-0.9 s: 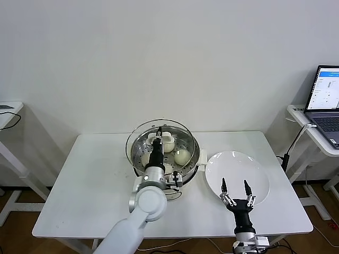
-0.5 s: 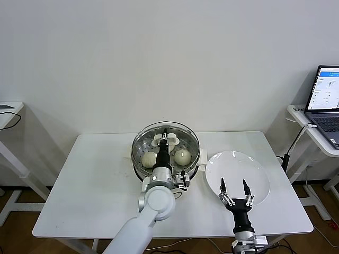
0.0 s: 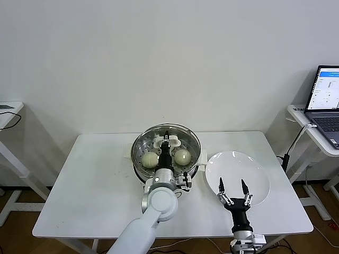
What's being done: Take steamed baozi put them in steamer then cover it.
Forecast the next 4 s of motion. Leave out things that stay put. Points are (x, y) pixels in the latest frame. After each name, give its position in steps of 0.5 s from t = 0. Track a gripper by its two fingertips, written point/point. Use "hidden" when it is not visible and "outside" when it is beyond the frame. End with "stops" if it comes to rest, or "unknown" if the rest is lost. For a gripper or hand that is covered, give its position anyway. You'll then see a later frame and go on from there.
robot's left gripper: (167, 131)/(168, 133) (168, 133)/(168, 135) (167, 134)/(167, 136) (167, 133)/(168, 143) (147, 134)/(155, 149) (107, 145)/(131, 155) (94, 156)/(120, 161) (93, 162)/(119, 168) (93, 164)/(119, 169)
robot's right gripper: (244, 181)/(223, 179) (243, 181)/(223, 180) (243, 181)/(222, 180) (242, 181)/(222, 180) (243, 180)/(222, 179) (247, 173)/(224, 174) (248, 169)/(225, 170) stops

